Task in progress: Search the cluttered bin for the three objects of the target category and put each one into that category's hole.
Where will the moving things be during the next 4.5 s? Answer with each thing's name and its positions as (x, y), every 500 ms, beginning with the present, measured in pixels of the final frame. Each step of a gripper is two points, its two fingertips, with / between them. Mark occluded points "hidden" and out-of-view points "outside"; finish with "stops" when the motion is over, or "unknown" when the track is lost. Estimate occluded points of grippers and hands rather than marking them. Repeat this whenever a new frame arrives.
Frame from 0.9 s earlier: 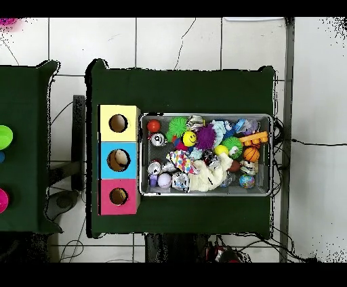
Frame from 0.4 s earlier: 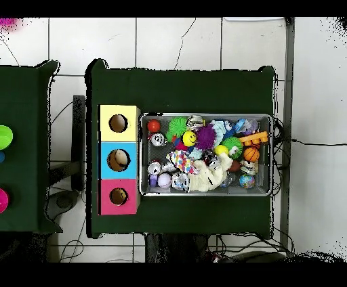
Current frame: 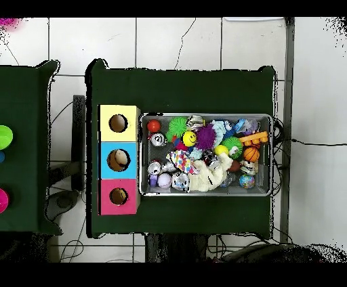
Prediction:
green plastic cup: (1, 138) (1, 138) (2, 138) (9, 137) (10, 136) (8, 132) hidden hidden hidden hidden
gripper: (218, 258)/(227, 262) (232, 262)/(240, 267) (239, 257)/(248, 262) (240, 252)/(249, 256) (241, 250)/(249, 253) (243, 244)/(244, 245) (243, 244)/(243, 244) (241, 243)/(246, 245) (241, 242)/(250, 245) (248, 240)/(257, 244)

